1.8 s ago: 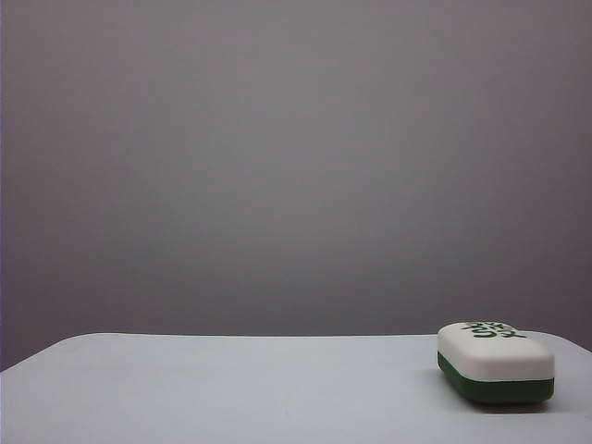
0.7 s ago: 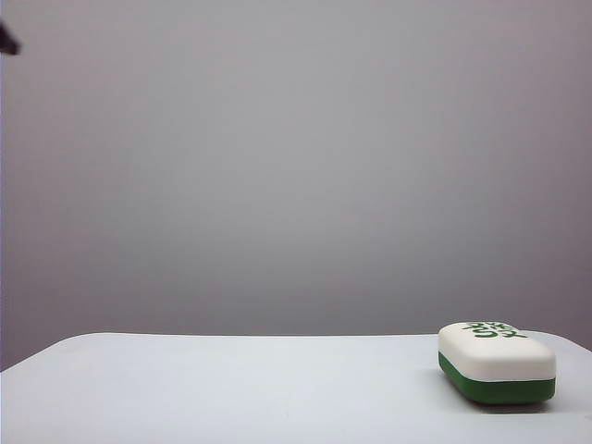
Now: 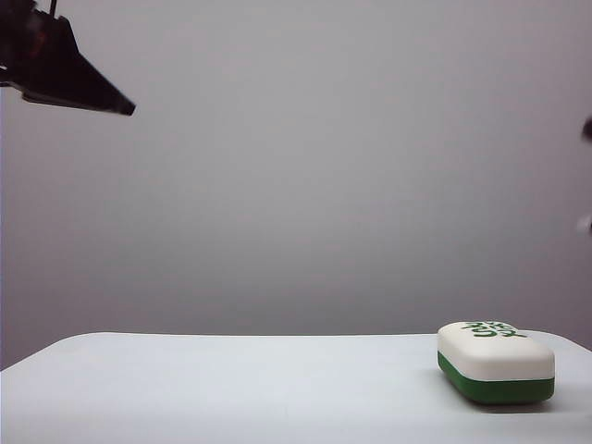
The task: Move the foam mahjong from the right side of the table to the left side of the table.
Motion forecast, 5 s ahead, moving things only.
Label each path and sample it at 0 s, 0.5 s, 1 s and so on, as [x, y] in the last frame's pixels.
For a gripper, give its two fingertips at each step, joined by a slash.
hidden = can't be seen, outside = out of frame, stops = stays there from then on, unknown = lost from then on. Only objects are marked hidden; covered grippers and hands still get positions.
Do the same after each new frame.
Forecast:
white and green foam mahjong tile: [496, 363] [496, 363] [496, 363] [479, 363] [440, 362] [414, 364] [381, 365] [338, 365] [287, 361] [230, 358] [209, 358]
robot's left gripper: [136, 110]/[136, 110] [148, 126]/[148, 126] [148, 126]/[148, 126] [134, 159]/[134, 159] [93, 209]/[93, 209] [71, 202]/[71, 202] [56, 216]/[56, 216] stops
robot's right gripper: outside [579, 312]/[579, 312] [588, 355]/[588, 355] [543, 366]/[543, 366] [487, 372]/[487, 372] [449, 364]/[449, 364] [441, 382]/[441, 382] [390, 374]/[390, 374] [351, 375]/[351, 375] [258, 371]/[258, 371] [260, 381]/[260, 381]

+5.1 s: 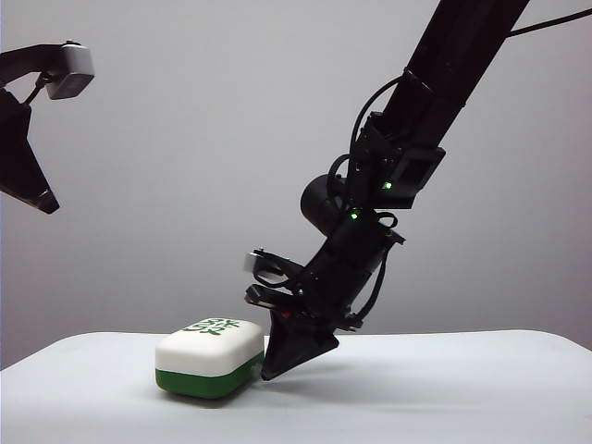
white and green foam mahjong tile: [210, 358] [206, 356] [174, 359] [137, 364] [128, 366] [115, 367] [110, 367] stops
robot's left gripper: [59, 214]/[59, 214] [54, 217]/[54, 217] [48, 222]/[48, 222] [49, 221]/[49, 221] [49, 221]/[49, 221] [46, 222]/[46, 222] [13, 235]/[13, 235] outside outside outside outside
robot's right gripper: [261, 379]/[261, 379] [254, 358]/[254, 358] [223, 358]/[223, 358] [169, 344]/[169, 344] [165, 378]/[165, 378] [165, 364]/[165, 364] [190, 277]/[190, 277] [327, 144]/[327, 144] [457, 66]/[457, 66] [566, 13]/[566, 13] outside

